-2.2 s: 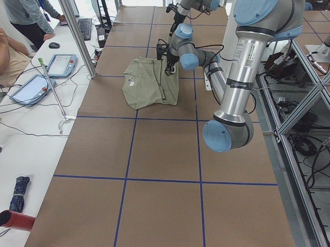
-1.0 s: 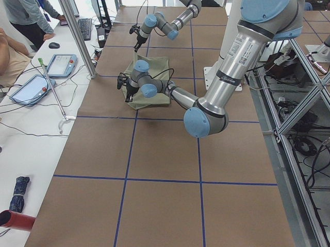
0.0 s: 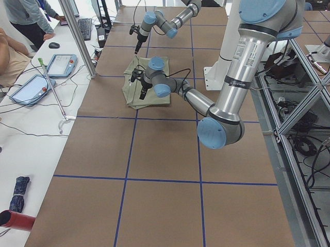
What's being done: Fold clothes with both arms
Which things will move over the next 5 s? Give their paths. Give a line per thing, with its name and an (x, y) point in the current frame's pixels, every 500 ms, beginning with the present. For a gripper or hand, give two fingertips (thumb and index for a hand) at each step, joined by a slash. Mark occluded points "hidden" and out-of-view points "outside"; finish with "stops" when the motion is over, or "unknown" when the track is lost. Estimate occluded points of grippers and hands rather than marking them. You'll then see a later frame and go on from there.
olive green shirt: (147, 83) (147, 83) (147, 83) (147, 83) (147, 83) (145, 84) (139, 90) (134, 95) (130, 98) (126, 101) (125, 101)
robot's left gripper: (139, 99)/(142, 89) (160, 103)/(161, 92) (166, 106)/(166, 99) (167, 105)/(167, 102) (168, 103)/(168, 103) (157, 105)/(157, 105) (124, 115)/(124, 114) (101, 116)/(101, 116) (91, 120)/(93, 118) (98, 116)/(106, 109) (99, 116)/(108, 108)
robot's right gripper: (136, 54)/(138, 49) (137, 53)/(139, 47) (137, 54)/(139, 47) (137, 54)/(139, 47) (137, 54)/(140, 47) (137, 54)/(140, 47) (137, 54)/(140, 47) (137, 54)/(140, 48) (138, 56)/(141, 50) (133, 70)/(137, 64) (136, 78)/(138, 73)

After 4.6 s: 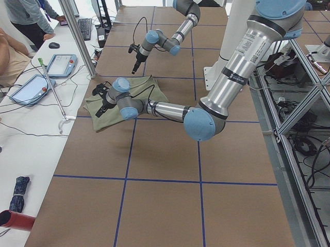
olive green shirt: (125, 101) (125, 101) (126, 101) (128, 99) (134, 96) (142, 91) (155, 83) (161, 79) stops
robot's right gripper: (133, 73)/(136, 67) (137, 79)/(139, 74) (139, 80)/(141, 76) (141, 80)/(142, 78) (144, 76)/(144, 76) (162, 65)/(162, 65) (179, 61)/(179, 61) (184, 63)/(184, 62) (181, 65)/(181, 61) (182, 69)/(180, 61) (186, 68)/(182, 63)

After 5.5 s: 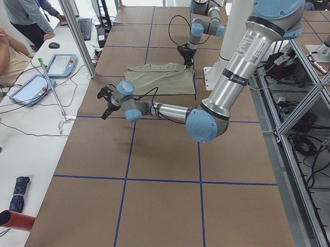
robot's right gripper: (187, 68)/(185, 65) (189, 69)/(187, 66) (187, 67)/(187, 67) (186, 63)/(186, 63) (189, 63)/(189, 63) (190, 67)/(190, 61) (175, 65)/(174, 58) (164, 70)/(163, 62) (165, 70)/(163, 62) (162, 66)/(160, 58) (155, 58)/(153, 49)

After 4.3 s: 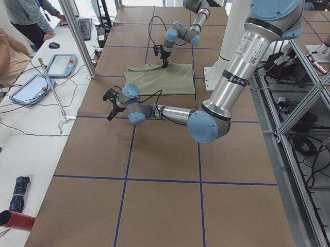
robot's left gripper: (109, 119)/(117, 110) (110, 119)/(118, 110) (110, 119)/(118, 109) (110, 118)/(118, 109) (110, 119)/(118, 109) (110, 119)/(118, 110) (110, 119)/(118, 110) (113, 114)/(121, 104) (131, 100)/(135, 88) (161, 85)/(160, 73) (179, 83)/(177, 75)
robot's right gripper: (164, 69)/(162, 60) (157, 59)/(155, 51) (153, 57)/(152, 49) (146, 65)/(145, 56) (145, 68)/(143, 59) (145, 67)/(143, 59) (141, 61)/(138, 52) (139, 57)/(137, 49) (145, 56)/(144, 50) (158, 53)/(158, 50) (163, 55)/(164, 52)

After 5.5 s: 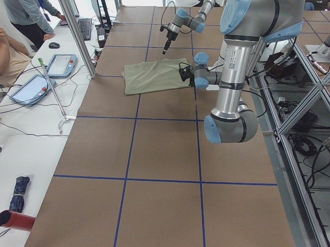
robot's left gripper: (188, 85)/(186, 79) (194, 86)/(192, 79) (194, 86)/(191, 79) (194, 87)/(192, 81) (195, 87)/(192, 80) (195, 87)/(192, 81) (195, 87)/(192, 80) (195, 87)/(193, 81) (195, 87)/(193, 81) (194, 84)/(194, 83) (192, 82)/(191, 82)
robot's right gripper: (163, 55)/(165, 52) (163, 55)/(165, 52) (164, 55)/(165, 52) (164, 55)/(165, 52) (164, 55)/(165, 52) (164, 55)/(165, 52) (164, 55)/(165, 52) (164, 55)/(165, 52) (164, 55)/(165, 52) (163, 55)/(165, 52) (169, 56)/(172, 54)

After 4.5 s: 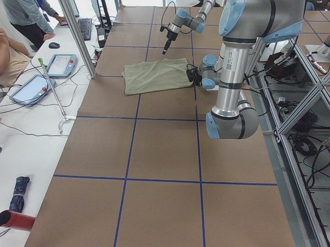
hand on the left: (53, 34)/(55, 36) (53, 34)/(55, 36) (53, 34)/(55, 36) (53, 34)/(55, 36) (53, 34)/(55, 36) (53, 34)/(55, 36) (53, 34)/(55, 36) (53, 34)/(55, 36) (49, 33)/(50, 36) (48, 36)/(50, 39) (56, 42)/(59, 45)
hand on the right: (61, 23)/(66, 21) (61, 23)/(66, 21) (61, 23)/(66, 21) (61, 23)/(65, 21) (61, 23)/(65, 21) (61, 23)/(66, 21) (62, 23)/(66, 21) (62, 23)/(66, 22) outside outside (52, 8)/(56, 8)
robot's left gripper: (194, 84)/(193, 83) (192, 83)/(191, 82) (191, 82)/(191, 82) (191, 82)/(191, 81) (191, 82)/(191, 81) (191, 82)/(191, 81) (191, 82)/(191, 81) (191, 82)/(191, 82) (191, 82)/(191, 81) (191, 81)/(191, 80) (186, 70)/(186, 70)
robot's right gripper: (163, 55)/(165, 52) (168, 56)/(171, 54) (181, 63)/(185, 59) (186, 67)/(189, 63) (183, 67)/(187, 63) (184, 68)/(187, 64) (184, 69)/(187, 66) (184, 69)/(187, 66) (185, 68)/(185, 68) (184, 65)/(184, 65) (183, 59)/(184, 59)

